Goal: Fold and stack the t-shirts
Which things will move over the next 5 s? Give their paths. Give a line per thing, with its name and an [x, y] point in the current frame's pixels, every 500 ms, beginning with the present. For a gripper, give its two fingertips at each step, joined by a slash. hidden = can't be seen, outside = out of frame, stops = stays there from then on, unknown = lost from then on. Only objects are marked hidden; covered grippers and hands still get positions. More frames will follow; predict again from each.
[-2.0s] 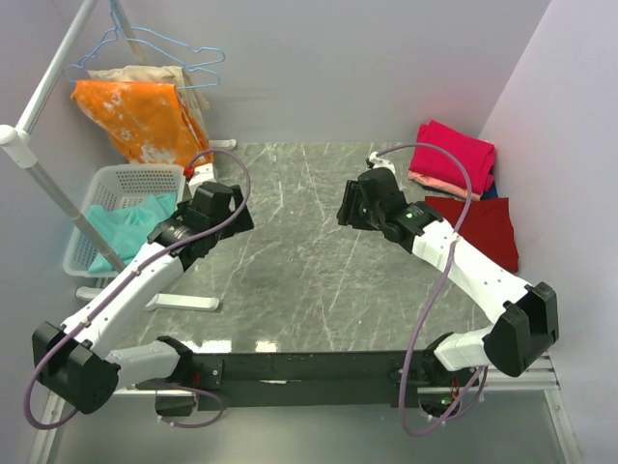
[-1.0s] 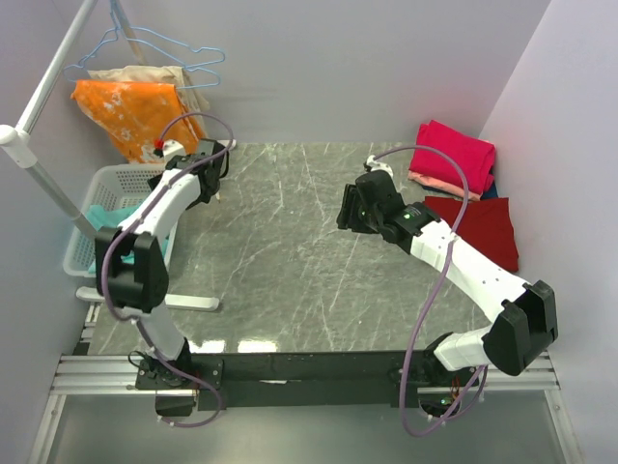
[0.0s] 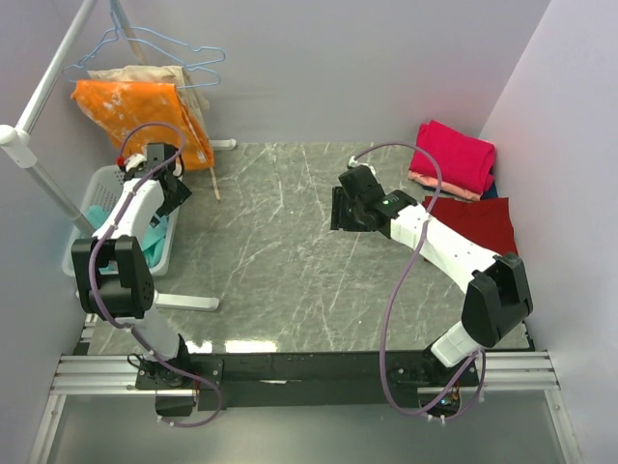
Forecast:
teal t-shirt: [127, 232] [129, 232] [131, 232] [138, 231] [150, 222] [214, 192] [300, 201] [329, 238] [319, 261] stops
robot's left gripper: [156, 221]/[177, 203] [150, 215]/[170, 195] [146, 231]/[165, 213] [156, 228]/[157, 228] [162, 198]/[162, 198] [221, 146]/[221, 146] [295, 150]/[295, 150] [244, 196]/[277, 189] [244, 227]/[276, 223] [234, 246]/[261, 240] [242, 252]/[269, 247]
robot's right gripper: [332, 224]/[349, 225] [333, 227]/[350, 228] [337, 228]/[354, 228] [339, 228]/[357, 227] [339, 230]/[355, 230] [348, 226]/[364, 229] [399, 215]/[412, 224] [391, 225]/[405, 234] [367, 251]/[382, 257] [339, 304]/[354, 303] [330, 324]/[347, 320]

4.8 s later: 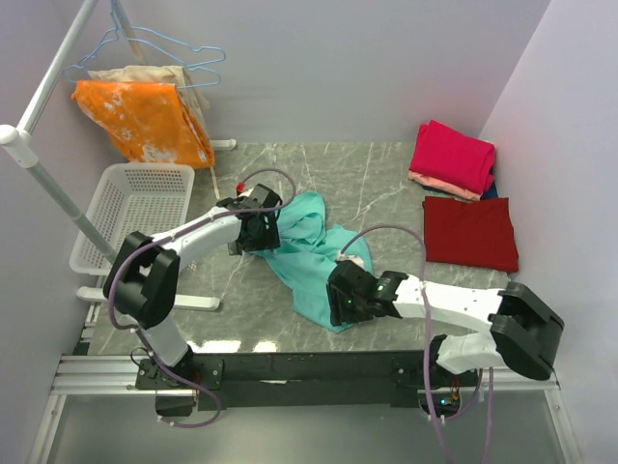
teal t-shirt: [317, 261] [313, 258] [313, 247] [336, 246] [363, 241] [367, 242] [367, 241] [364, 237] [344, 212] [327, 196] [331, 195]
robot's left gripper: [243, 252]/[270, 248] [238, 250]/[265, 245] [233, 244]/[260, 239] [253, 227]/[278, 223] [288, 249]/[312, 253] [312, 252]/[333, 257] [312, 246]/[315, 246] [286, 221]/[286, 221] [234, 186]/[234, 186] [177, 160]/[177, 160] [168, 147]/[168, 147]
robot's right gripper: [332, 321]/[349, 318] [336, 319]/[336, 319] [358, 278]/[358, 278] [394, 231]/[394, 231] [438, 192]/[438, 192] [428, 197]/[428, 197] [426, 196]/[426, 196] [431, 195]/[431, 195] [444, 184]/[444, 184] [468, 153]/[468, 153] [473, 129]/[473, 129]

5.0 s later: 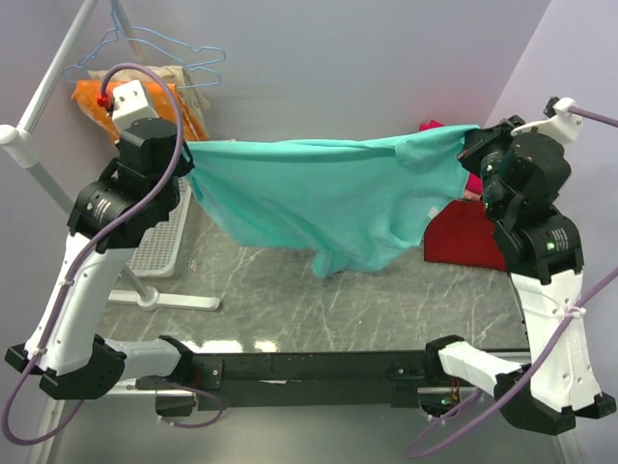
teal t-shirt: [331, 195] [314, 182] [365, 229] [345, 240] [333, 246] [327, 243] [316, 233] [308, 231] [323, 232] [328, 233] [328, 232]
robot's left gripper: [168, 147]/[168, 147] [114, 149]/[114, 149] [224, 152]/[224, 152] [248, 201]/[248, 201] [238, 191]/[240, 191] [236, 169]/[236, 169] [230, 145]/[230, 145] [237, 127]/[242, 126] [250, 176]/[256, 176] [249, 230]/[256, 229] [255, 248]/[260, 248]
robot's right gripper: [473, 129]/[473, 129] [527, 134]/[527, 134] [463, 105]/[463, 105] [385, 157]/[394, 161] [392, 186]/[403, 190] [351, 258]/[362, 259] [340, 271]/[348, 271] [355, 259]/[358, 259] [390, 246]/[392, 247] [361, 222]/[367, 223] [341, 231]/[347, 232]

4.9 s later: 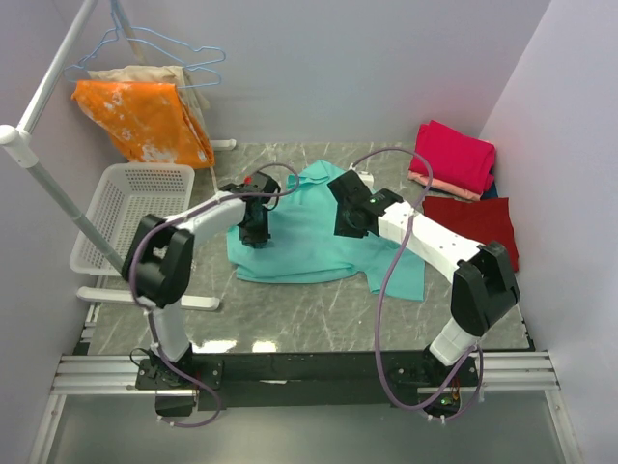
teal t-shirt: [328, 233] [324, 227] [319, 223] [318, 222] [317, 222] [317, 221] [316, 221] [315, 219] [312, 206] stops
robot's left gripper: [255, 246]/[260, 246] [254, 218]/[259, 218] [251, 205]/[255, 205] [235, 183]/[241, 182] [231, 204]/[237, 203] [230, 202]/[236, 201] [227, 203]/[234, 202] [225, 201]/[231, 199] [227, 214]/[233, 212] [235, 238]/[251, 235] [245, 245]/[247, 244]
robot's right gripper: [341, 231]/[347, 232] [340, 234]/[346, 235] [319, 245]/[327, 245] [364, 266]/[376, 269] [381, 280]/[391, 284] [380, 293]/[391, 297] [375, 301]/[386, 305] [377, 301]/[377, 301] [391, 207]/[391, 207] [403, 186]/[403, 186] [402, 188]/[402, 188]

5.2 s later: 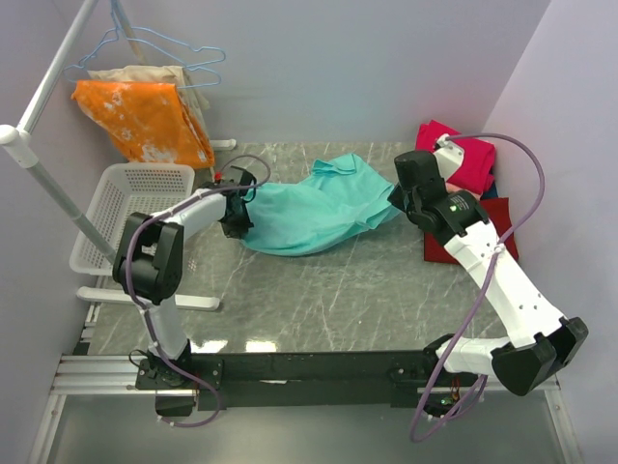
teal t-shirt: [317, 207] [315, 203] [314, 202] [334, 229] [337, 231] [340, 233] [336, 231] [316, 223] stops
robot's left gripper: [242, 236]/[242, 236] [223, 200]/[223, 200] [181, 142]/[186, 140] [218, 229]/[228, 225] [238, 249]/[259, 243] [244, 235]/[262, 229] [252, 229]/[252, 229] [240, 174]/[240, 174] [238, 180]/[248, 177] [228, 197]/[245, 192] [236, 233]/[253, 228]
robot's right gripper: [401, 192]/[401, 192] [402, 192]/[402, 192] [441, 169]/[441, 169] [427, 187]/[427, 187] [404, 204]/[404, 204] [401, 205]/[401, 205] [402, 204]/[402, 204] [405, 203]/[405, 203] [405, 200]/[405, 200] [401, 202]/[401, 202] [398, 204]/[398, 204]

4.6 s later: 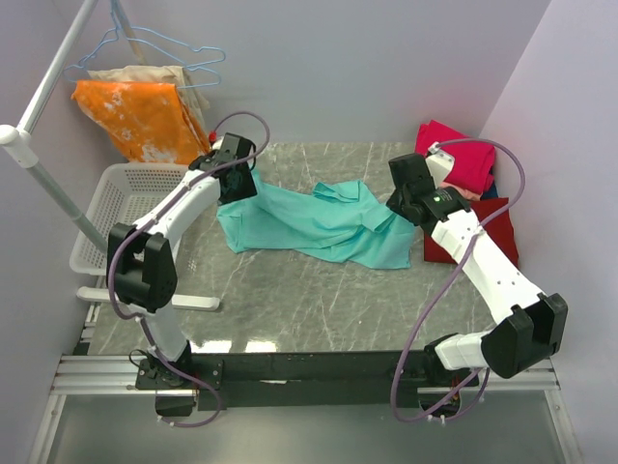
teal t-shirt: [315, 222] [315, 222] [315, 222] [315, 222] [315, 222] [316, 220] [317, 218] [310, 197] [313, 189] [340, 216] [328, 173]
robot's left gripper: [231, 201]/[248, 196] [239, 233]/[254, 229] [243, 237]/[256, 233] [246, 238]/[255, 235] [249, 239]/[251, 239] [248, 237]/[248, 237] [228, 174]/[228, 174] [181, 114]/[181, 114] [135, 115]/[135, 115] [207, 119]/[207, 119] [195, 84]/[195, 84]
robot's right gripper: [400, 202]/[400, 202] [398, 204]/[398, 204] [398, 204]/[398, 204] [398, 205]/[398, 205] [399, 205]/[399, 205] [401, 205]/[401, 205] [412, 196]/[412, 196] [462, 141]/[462, 141] [504, 145]/[504, 145] [450, 86]/[450, 86] [446, 65]/[446, 65]

